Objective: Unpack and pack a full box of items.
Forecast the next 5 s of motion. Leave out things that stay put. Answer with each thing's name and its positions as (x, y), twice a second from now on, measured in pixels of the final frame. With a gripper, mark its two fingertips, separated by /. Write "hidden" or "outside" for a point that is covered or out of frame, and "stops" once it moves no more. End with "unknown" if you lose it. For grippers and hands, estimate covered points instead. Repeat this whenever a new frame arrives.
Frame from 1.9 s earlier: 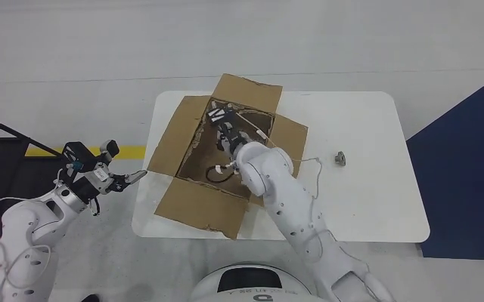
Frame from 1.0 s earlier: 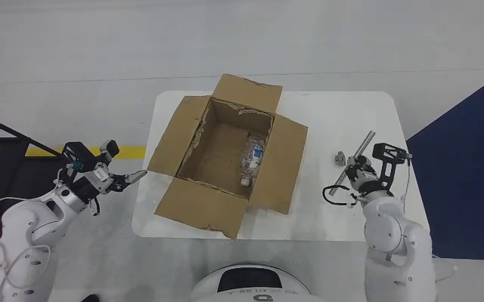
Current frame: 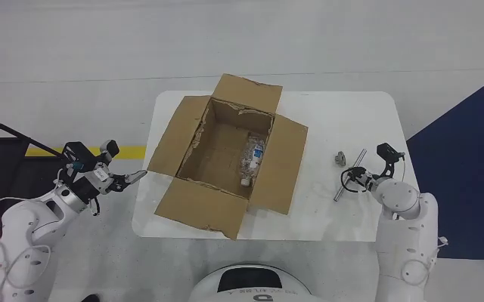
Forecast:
robot's right gripper: (350, 168)/(351, 169) (345, 169)/(350, 173) (343, 166)/(356, 176) (347, 165)/(360, 175) (312, 154)/(343, 153) (299, 158)/(334, 150) (218, 174)/(256, 141) (212, 169)/(248, 141) (215, 167)/(254, 153) (216, 169)/(254, 155) (218, 164)/(254, 153)

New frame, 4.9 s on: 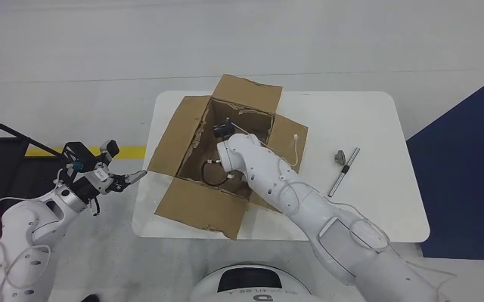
clear plastic water bottle: (251, 157) (250, 156) (247, 159) (250, 160) (248, 161) hidden (248, 163) (242, 158) (237, 152) (254, 154) (285, 161)
robot's right gripper: (217, 165)/(253, 153) (227, 160)/(247, 154) (235, 159)/(235, 159) (232, 164)/(252, 157) (221, 167)/(258, 155) (221, 169)/(256, 157) (227, 164)/(251, 157) (223, 162)/(239, 156) (221, 149)/(240, 141) (270, 138)/(290, 138) (323, 164)/(337, 169)

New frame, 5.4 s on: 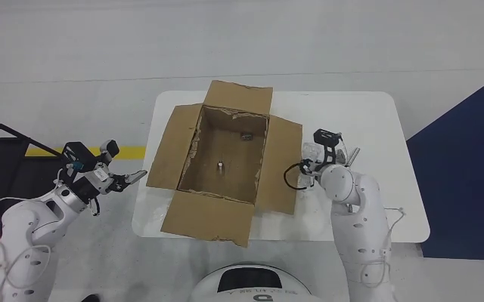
clear plastic water bottle: (310, 166) (312, 164) (305, 164) (317, 166) stops
robot's right gripper: (296, 161)/(310, 164) (297, 158)/(312, 163) (291, 158)/(308, 163) (298, 150)/(335, 164) (284, 153)/(328, 157) (250, 152)/(297, 141) (211, 157)/(255, 135) (202, 174)/(233, 145) (207, 170)/(228, 153) (216, 166)/(221, 162) (209, 146)/(211, 144)

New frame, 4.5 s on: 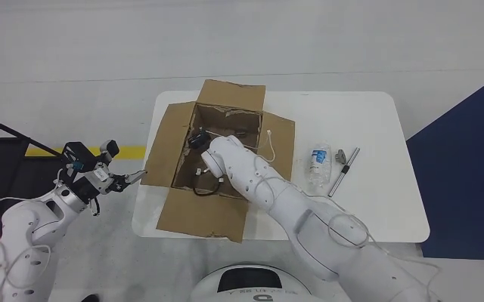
small shiny metal fitting: hidden hidden hidden (336, 161) (335, 169) (334, 176) stops
robot's right gripper: (216, 166)/(221, 162) (209, 146)/(211, 144) (295, 140)/(299, 139) (344, 160)/(348, 161) (335, 166)/(338, 166) (337, 170)/(340, 171) (332, 169)/(345, 175) (326, 164)/(343, 169) (294, 165)/(339, 167) (213, 163)/(259, 139) (197, 170)/(235, 140)

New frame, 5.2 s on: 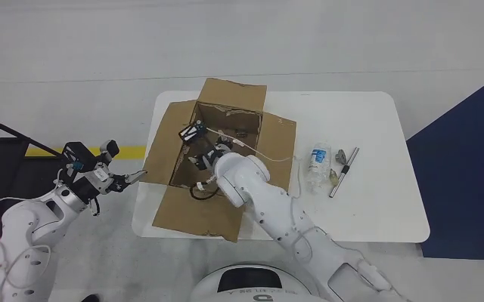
robot's right gripper: (187, 162)/(222, 134) (204, 144)/(241, 132) (213, 140)/(244, 134) (217, 137)/(244, 133) (229, 132)/(247, 132) (231, 131)/(249, 132) (231, 131)/(243, 131) (235, 129)/(235, 129) (211, 128)/(237, 129) (214, 125)/(251, 132) (234, 126)/(257, 134)

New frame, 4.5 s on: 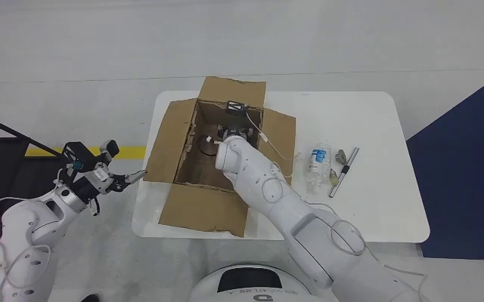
robot's right gripper: (214, 125)/(251, 132) (234, 126)/(257, 134) (234, 126)/(251, 132) (237, 127)/(251, 133) (243, 130)/(244, 130) (237, 129)/(237, 129) (231, 123)/(232, 123) (237, 126)/(237, 126) (240, 136)/(241, 136) (224, 146)/(258, 148) (228, 152)/(250, 153)

